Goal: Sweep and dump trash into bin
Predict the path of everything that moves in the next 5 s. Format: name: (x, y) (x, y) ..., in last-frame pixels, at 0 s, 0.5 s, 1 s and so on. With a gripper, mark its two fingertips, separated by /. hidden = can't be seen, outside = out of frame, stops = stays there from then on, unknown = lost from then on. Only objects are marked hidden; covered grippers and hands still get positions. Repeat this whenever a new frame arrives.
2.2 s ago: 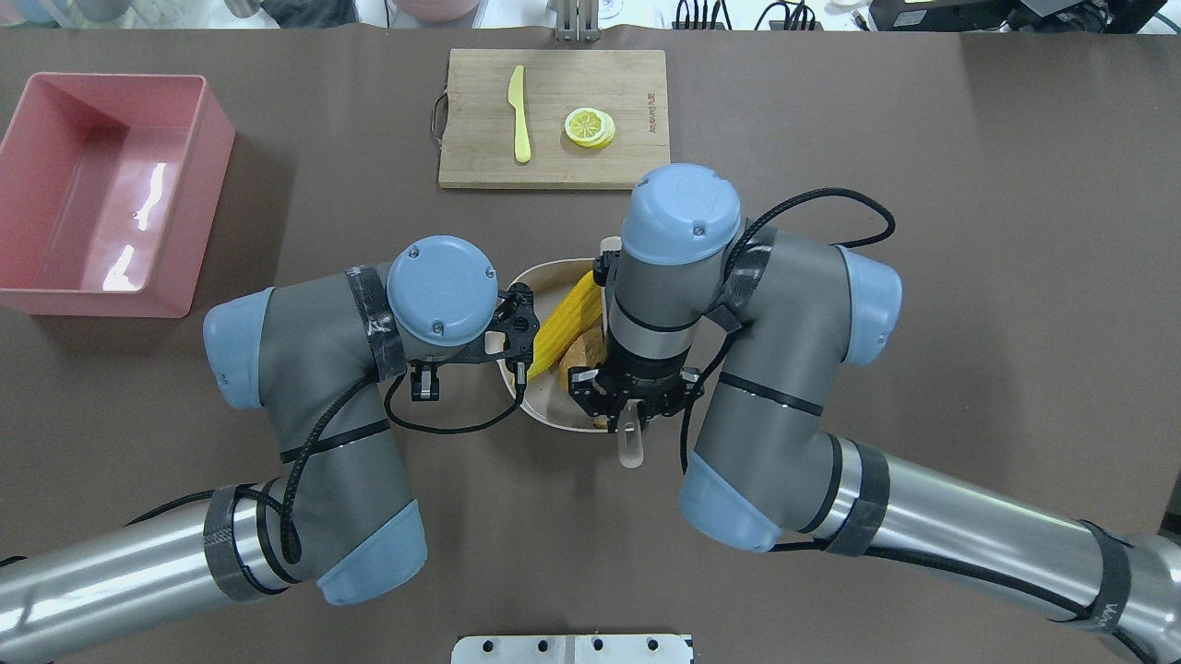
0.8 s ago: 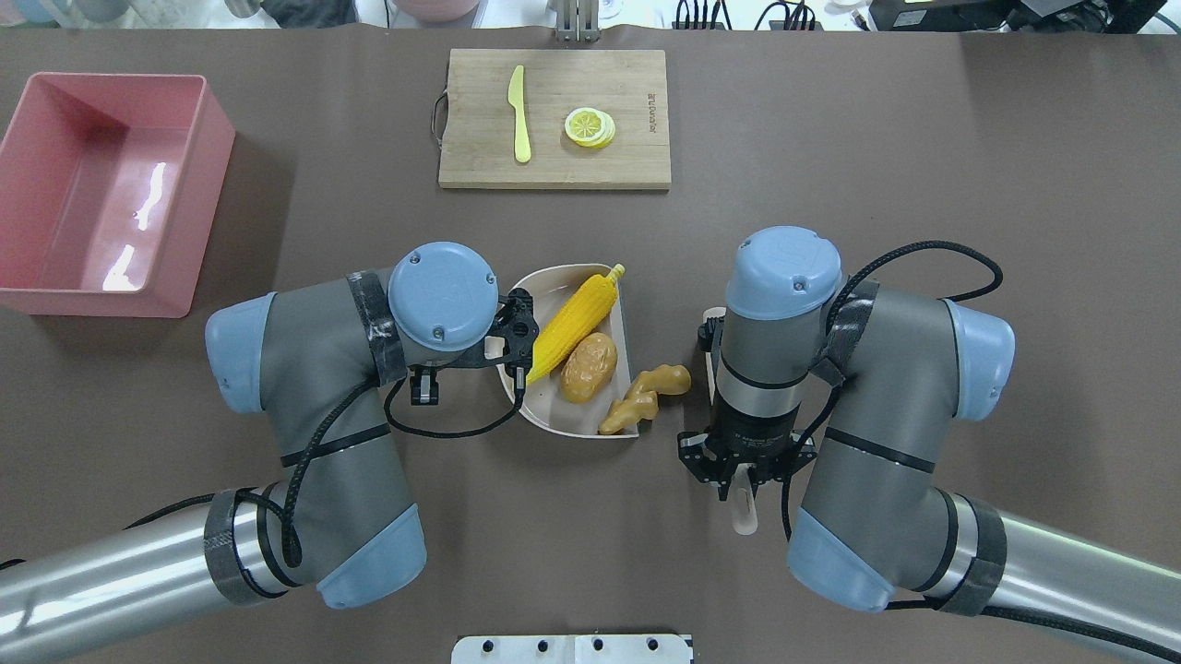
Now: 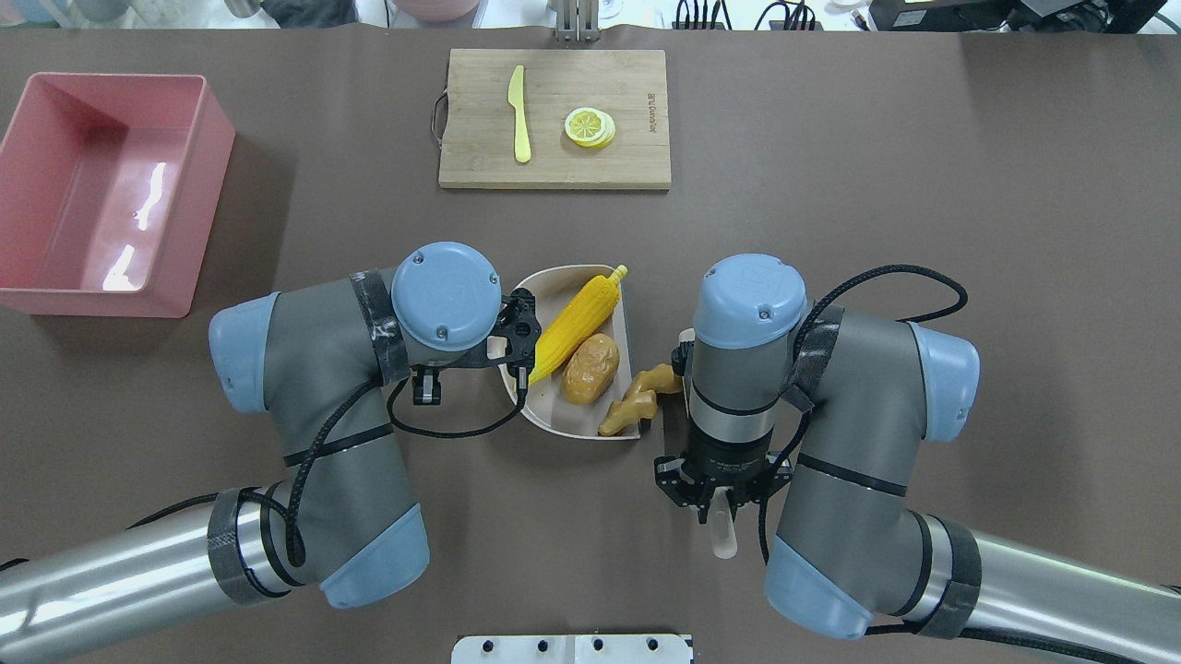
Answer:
beige dustpan: (539, 349) (542, 349) (552, 350) (563, 353) (573, 356) (580, 357) (584, 358) (584, 357) (578, 356) (577, 356) (567, 352)
beige brush with black bristles: (701, 439) (674, 430) (665, 420) (663, 409) (661, 397) (671, 350) (702, 330) (749, 332) (772, 329) (775, 338) (777, 346)
yellow corn cob: (574, 323) (576, 323) (583, 321) (592, 324) (601, 328) (608, 330) (612, 329) (614, 328) (610, 326) (614, 321) (607, 314)
brown potato: (590, 369) (589, 369) (593, 368) (603, 370) (614, 372) (620, 375) (623, 376) (622, 376) (615, 378) stops
tan ginger root: (640, 398) (623, 398) (622, 397) hidden hidden (694, 409) (699, 412) (703, 414) (697, 413) stops
robot's left gripper: (427, 342)/(426, 368) (429, 343)/(429, 369) (439, 349)/(439, 375) (456, 358)/(457, 384) (463, 364)/(464, 389) (470, 365)/(472, 390) (472, 366)/(473, 391) (470, 365)/(471, 390) (457, 364)/(458, 389) (456, 358)/(458, 385) (441, 352)/(442, 380)
robot's right gripper: (704, 520)/(726, 519) (676, 512)/(698, 511) (660, 499)/(682, 498) (653, 486)/(675, 486) (655, 479)/(677, 478) (660, 434)/(683, 435) (689, 410)/(713, 412) (751, 420)/(774, 421) (765, 413)/(788, 414) (770, 422)/(793, 423) (771, 432)/(793, 433)

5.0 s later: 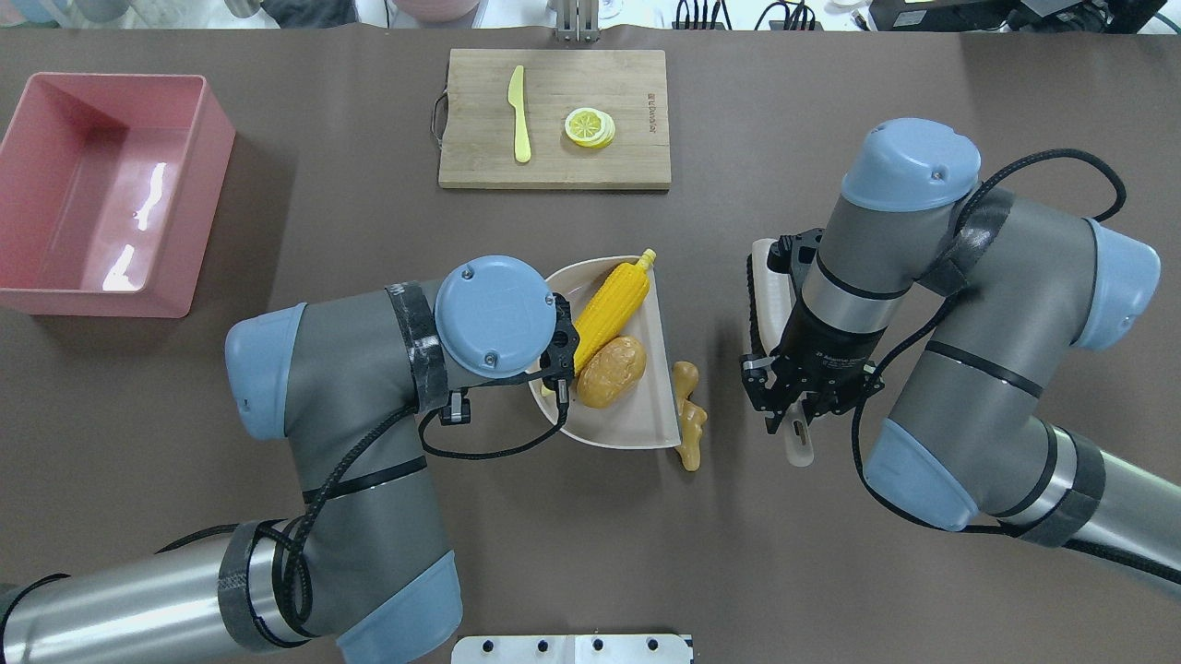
beige dustpan: (567, 352) (560, 360) (565, 380) (565, 381) (565, 382) (569, 388) (576, 396) (579, 397) stops
beige brush with black bristles: (777, 347) (778, 361) (773, 378) (772, 392) (769, 411) (758, 438) (752, 445) (738, 447) (702, 448) (665, 450) (656, 449)
yellow corn cob: (607, 314) (599, 323) (603, 341) (604, 341) (605, 341) (611, 350) (618, 360) (622, 360) (624, 360) (619, 354) (621, 347)
brown potato: (611, 373) (603, 380) (607, 398) (608, 399) (609, 400) (613, 408) (620, 418) (624, 419) (624, 425) (611, 433) (612, 431)
tan ginger root: (688, 413) (685, 415) (685, 415) (688, 415) (690, 415) (690, 415) (690, 415) (689, 415) (667, 410) (639, 409) (636, 407)
robot's left gripper: (441, 352)/(442, 380) (436, 355)/(437, 383) (445, 377)/(446, 405) (450, 377)/(450, 405) (449, 376)/(449, 403) (452, 382)/(452, 409) (457, 390)/(457, 416) (462, 389)/(462, 416) (464, 388)/(464, 415) (464, 387)/(464, 414) (476, 385)/(476, 412)
robot's right gripper: (771, 433)/(793, 433) (773, 443)/(796, 443) (770, 460)/(793, 460) (772, 479)/(795, 478) (767, 495)/(790, 494) (756, 521)/(779, 520) (753, 526)/(776, 525) (742, 531)/(765, 530) (696, 529)/(717, 529) (655, 530)/(677, 531) (646, 530)/(668, 531)

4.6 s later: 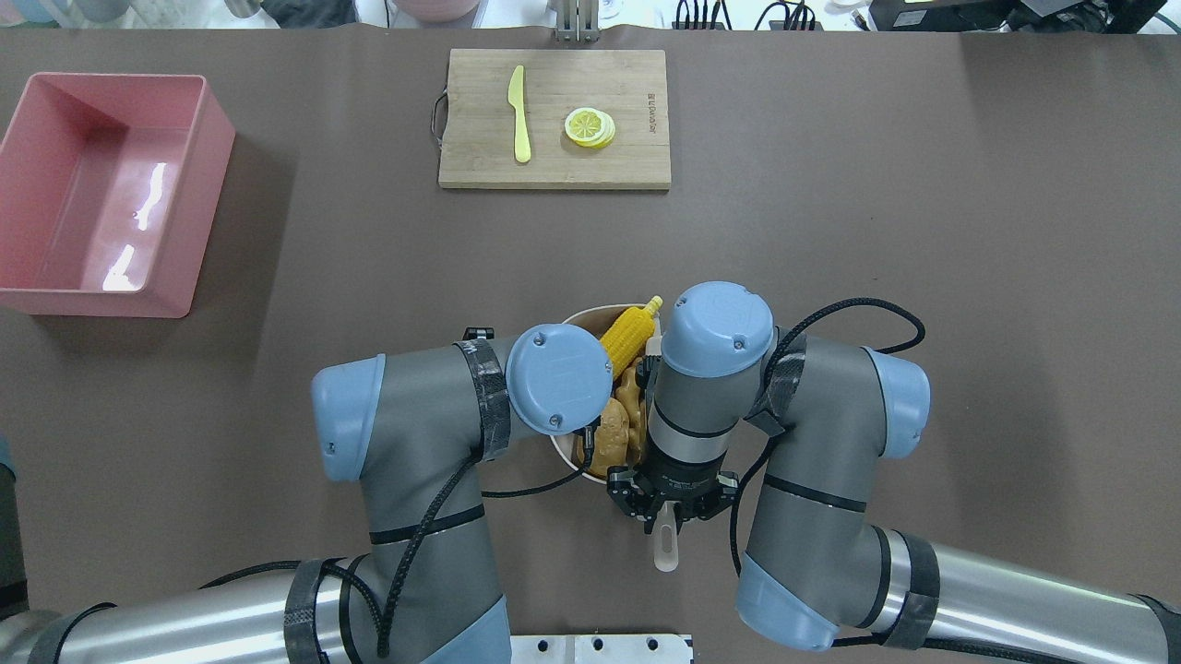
beige dustpan: (583, 397) (588, 393) (591, 393) (594, 393) (593, 396) (596, 401) (597, 396) (589, 365) (567, 287) (515, 207) (333, 102)
beige brush with black bristles: (657, 450) (655, 448) (660, 433) (665, 417) (668, 408) (676, 385) (711, 327) (778, 276) (843, 273) (873, 272) (875, 278)
yellow corn cob: (618, 352) (622, 345) (623, 345) (625, 345) (626, 347) (626, 356) (629, 351) (621, 322) (592, 243) (537, 161) (370, 56)
brown potato: (607, 435) (614, 430) (614, 431) (614, 433) (614, 437) (615, 445) (616, 442) (610, 408) (587, 332) (538, 251) (371, 143)
tan ginger root: (633, 409) (636, 406) (639, 405) (641, 404) (643, 408) (646, 420) (651, 420) (649, 387) (627, 307) (578, 226) (414, 119)
robot's left gripper: (465, 387)/(465, 414) (478, 385)/(479, 412) (480, 388)/(480, 415) (481, 390)/(481, 416) (478, 397)/(479, 423) (482, 406)/(483, 432) (484, 407)/(486, 433) (480, 385)/(482, 411) (459, 326)/(464, 352) (359, 236)/(368, 264) (197, 152)/(208, 181)
robot's right gripper: (650, 531)/(672, 531) (646, 530)/(668, 530) (648, 515)/(670, 517) (651, 498)/(673, 500) (652, 491)/(674, 493) (660, 474)/(683, 476) (682, 413)/(705, 418) (756, 368)/(780, 371) (845, 367)/(870, 368) (871, 368)/(896, 367) (872, 374)/(897, 373)

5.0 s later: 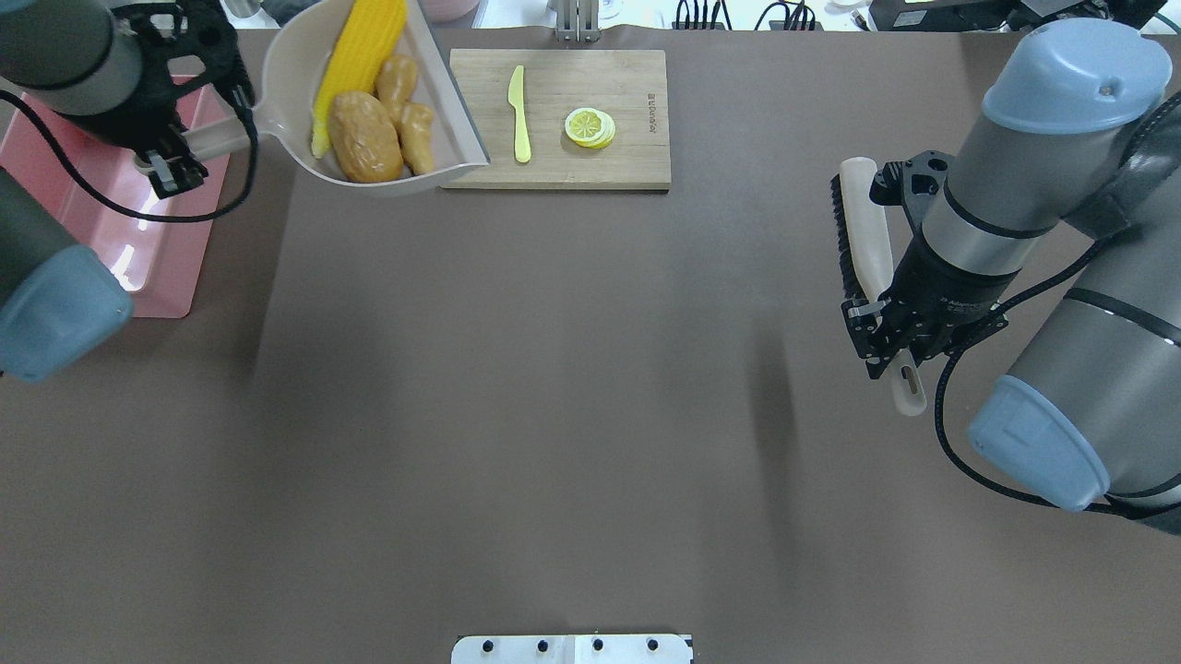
beige dustpan: (325, 98) (145, 67) (38, 82) (17, 113) (4, 149) (1, 192) hidden hidden hidden hidden hidden
beige brush with black bristles: (875, 278) (863, 285) (850, 288) (838, 295) (832, 299) (832, 300) (831, 301) (829, 302) (824, 307) (820, 311) (831, 301)
yellow corn cob: (362, 52) (183, 31) (89, 29) hidden hidden hidden hidden (66, 255) (59, 244) (52, 232) (51, 232)
brown potato: (364, 138) (183, 103) (72, 105) hidden hidden hidden hidden (131, 262) stops
tan ginger root: (406, 114) (233, 80) (133, 87) hidden hidden hidden hidden (170, 179) stops
robot's left gripper: (189, 149)/(200, 178) (3, 107)/(12, 136) outside outside outside outside outside outside outside outside outside
robot's right gripper: (872, 374)/(897, 374) (865, 381)/(890, 380) (852, 386)/(877, 384) (841, 395)/(866, 392) (840, 396)/(865, 393) stops

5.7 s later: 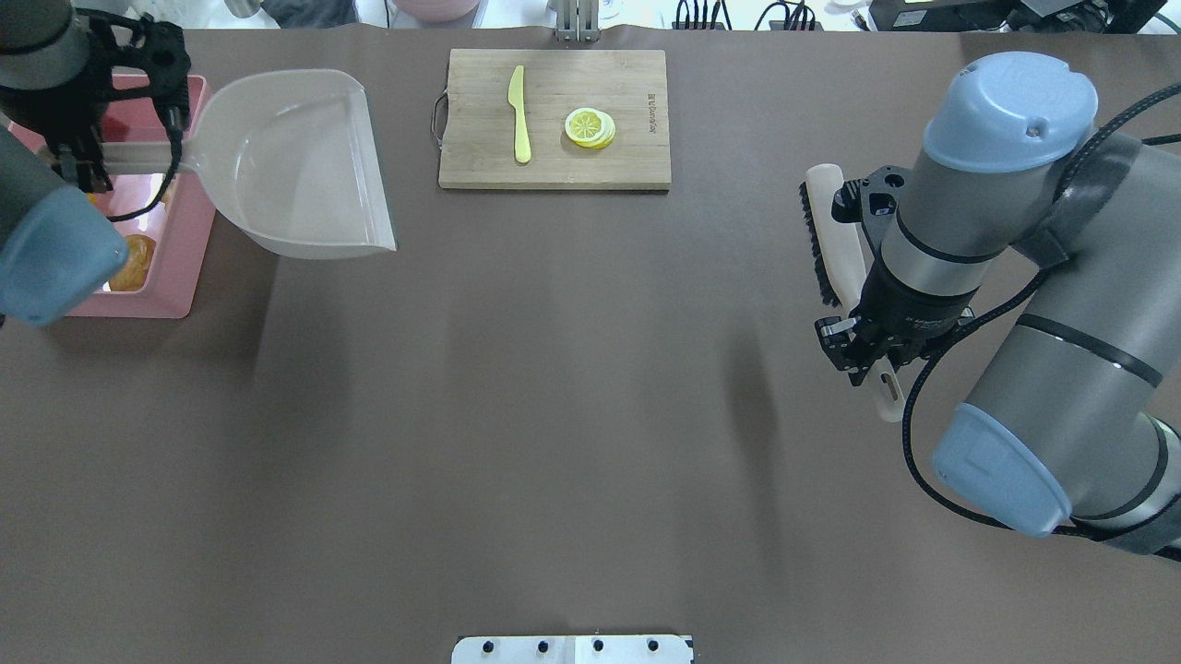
beige dustpan: (255, 164) (322, 258) (339, 276) (348, 290) (353, 303) (356, 314) stops
beige brush with black bristles: (847, 286) (851, 288) (851, 289) (852, 288) (853, 288) (854, 286) (869, 266) (884, 247) (920, 244) (986, 265) (1024, 281)
robot's left gripper: (99, 159)/(101, 188) (198, 243)/(195, 269) (224, 256)/(220, 281) (234, 275)/(231, 300) (245, 290)/(242, 315) (258, 289)/(250, 338) (250, 253)/(242, 321) (200, 189)/(229, 253) (126, 151)/(189, 199) (75, 155)/(149, 192) (68, 156)/(144, 191)
robot's right gripper: (853, 381)/(878, 377) (860, 383)/(884, 379) (861, 383)/(885, 380) (861, 381)/(885, 378) (862, 380)/(886, 377) (861, 380)/(885, 376) (864, 370)/(888, 367) (883, 349)/(907, 345) (942, 333)/(965, 327) (1001, 359)/(1024, 357) (1026, 359)/(1048, 359)

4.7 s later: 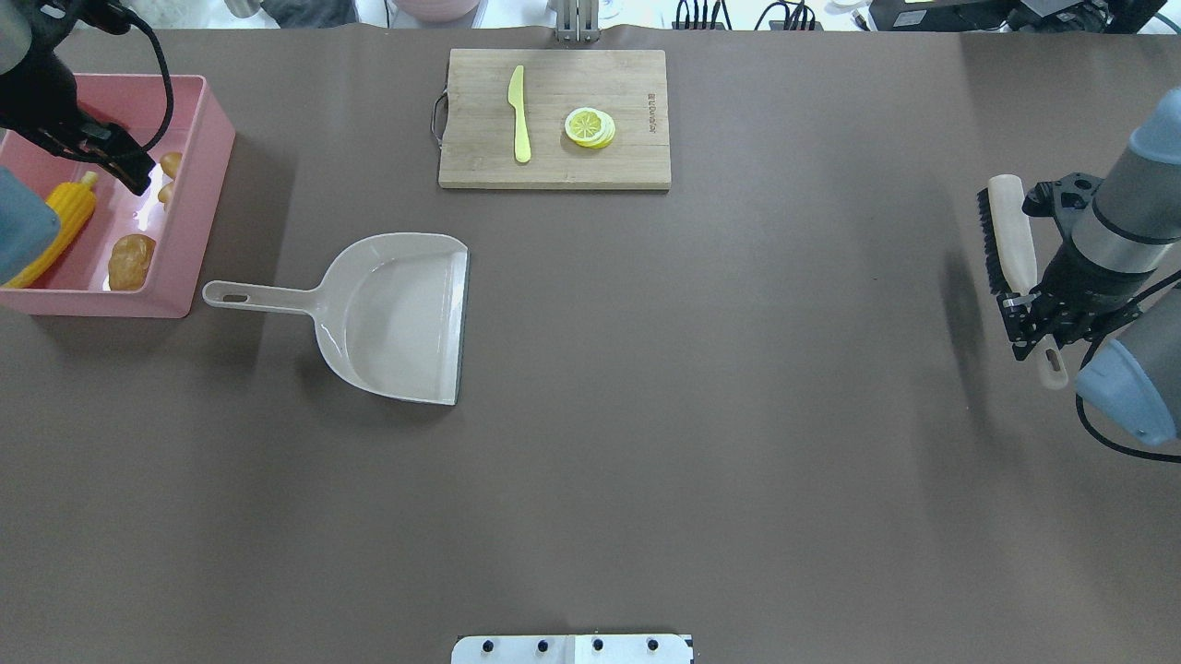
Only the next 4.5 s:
beige brush with black bristles: (1019, 275) (1030, 287) (1040, 301) (1037, 325) stops
robot's left gripper: (70, 155)/(145, 192) (68, 156)/(144, 191) (68, 156)/(144, 191) (67, 155)/(143, 190) (67, 155)/(143, 190) (57, 149)/(135, 183) (3, 138)/(86, 170) outside outside outside
robot's right gripper: (1016, 357)/(1039, 357) (1031, 366)/(1052, 366) (1042, 377)/(1063, 377) (1043, 379)/(1073, 379) (1029, 357)/(1105, 359) (1075, 315)/(1157, 317) outside outside outside outside

